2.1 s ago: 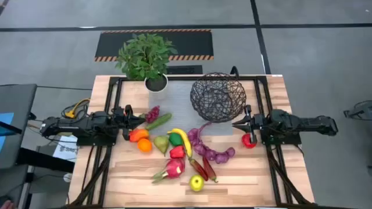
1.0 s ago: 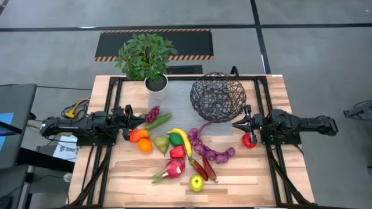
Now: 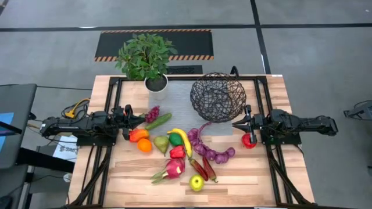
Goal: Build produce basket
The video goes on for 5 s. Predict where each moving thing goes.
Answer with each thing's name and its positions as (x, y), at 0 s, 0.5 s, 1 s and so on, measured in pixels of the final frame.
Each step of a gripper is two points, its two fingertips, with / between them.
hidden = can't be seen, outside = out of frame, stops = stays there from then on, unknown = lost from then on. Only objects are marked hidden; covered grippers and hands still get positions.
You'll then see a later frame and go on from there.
robot's left gripper: (146, 120)/(146, 120) (145, 117)/(145, 117) (141, 105)/(141, 105) (141, 105)/(141, 105) (139, 103)/(139, 102) (141, 105)/(141, 106) (145, 113)/(145, 117) (146, 117)/(145, 122) (147, 121)/(145, 126) (147, 124)/(145, 130) (147, 124)/(144, 130)
robot's right gripper: (232, 126)/(231, 124) (231, 123)/(231, 121) (235, 113)/(235, 111) (247, 100)/(246, 100) (260, 93)/(259, 91) (246, 120)/(250, 113) (252, 138)/(258, 129) (249, 146)/(259, 136) (248, 138)/(260, 131) (243, 144)/(254, 137) (241, 147)/(253, 140)

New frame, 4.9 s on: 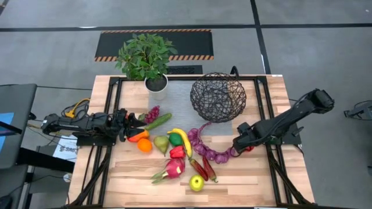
red pomegranate: (248, 144) (245, 145) (233, 119) (229, 88) (223, 91) (220, 90) (218, 87) stops
robot's left gripper: (147, 125)/(144, 130) (147, 124)/(145, 130) (147, 123)/(145, 129) (146, 120)/(145, 126) (145, 115)/(145, 120) (144, 111)/(144, 115) (139, 104)/(141, 105) (133, 98)/(139, 102) (145, 112)/(147, 119) stops
robot's right gripper: (240, 147)/(252, 140) (238, 146)/(248, 140) (227, 118)/(237, 112) (221, 90)/(231, 85) (216, 94)/(225, 88) (213, 95)/(222, 87) (212, 90)/(222, 83) (210, 90)/(218, 82) (211, 94)/(220, 84) (213, 98)/(222, 88) (209, 125)/(215, 112)

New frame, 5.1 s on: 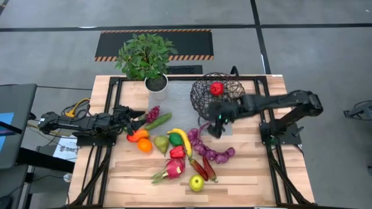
robot's left gripper: (145, 113)/(147, 121) (145, 113)/(148, 121) (144, 110)/(147, 117) (144, 110)/(147, 117) (146, 113)/(148, 123) (141, 108)/(142, 118) (138, 107)/(140, 118) stops
robot's right gripper: (204, 131)/(211, 117) (187, 129)/(191, 116) (184, 112)/(189, 98) (178, 109)/(183, 96) (166, 110)/(172, 94) (161, 132)/(165, 116) (157, 145)/(159, 129) (162, 146)/(163, 132) (161, 143)/(163, 132) (162, 131)/(166, 119) (196, 98)/(202, 86)

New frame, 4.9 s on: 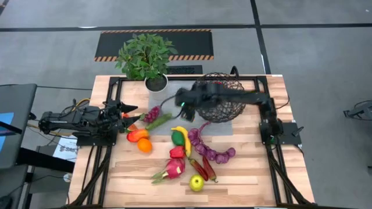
orange: (145, 145) (145, 145) (145, 145) (145, 145) (145, 145) (145, 145) (145, 145) (145, 145) (145, 145) (148, 145) (154, 146)
robot's right gripper: (189, 104)/(195, 92) (216, 78)/(225, 68) (225, 88)/(234, 80) (223, 95)/(232, 88) (221, 93)/(231, 87) (221, 93)/(233, 85) (190, 103)/(198, 93) (154, 134)/(160, 119) (141, 143)/(145, 128) (140, 148)/(145, 134) (145, 148)/(149, 135)

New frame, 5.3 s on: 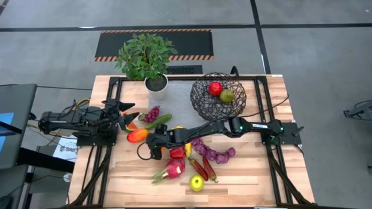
orange: (158, 146) (161, 142) (166, 142) (169, 141) (170, 137) (176, 129) (190, 118) (210, 105) (224, 100) (226, 104) (227, 107)
robot's right gripper: (149, 148)/(153, 135) (153, 143)/(157, 129) (159, 143)/(164, 131) (160, 142)/(164, 133) (159, 137)/(163, 128) (168, 124)/(173, 114) (190, 109)/(196, 99) (207, 92)/(215, 84) (214, 96)/(222, 91) (217, 101)/(225, 97) (217, 103)/(227, 97)

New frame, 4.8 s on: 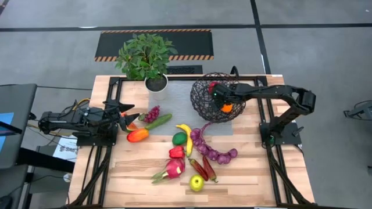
pink dragon fruit: (171, 170) (171, 170) (171, 170) (171, 170) (171, 167) (170, 164) (169, 161) (185, 139) (200, 118) (210, 106) (212, 107)
red bell pepper: (177, 152) (177, 152) (177, 152) (177, 152) (177, 150) (178, 148) (178, 146) stops
robot's right gripper: (217, 103)/(226, 97) (210, 100)/(220, 94) (191, 145)/(195, 132) (175, 172)/(173, 157) (174, 175)/(171, 162) (174, 170)/(172, 161) (168, 161)/(167, 156) (184, 117)/(186, 112) (208, 101)/(211, 98) (209, 99)/(214, 97) (205, 102)/(213, 96)

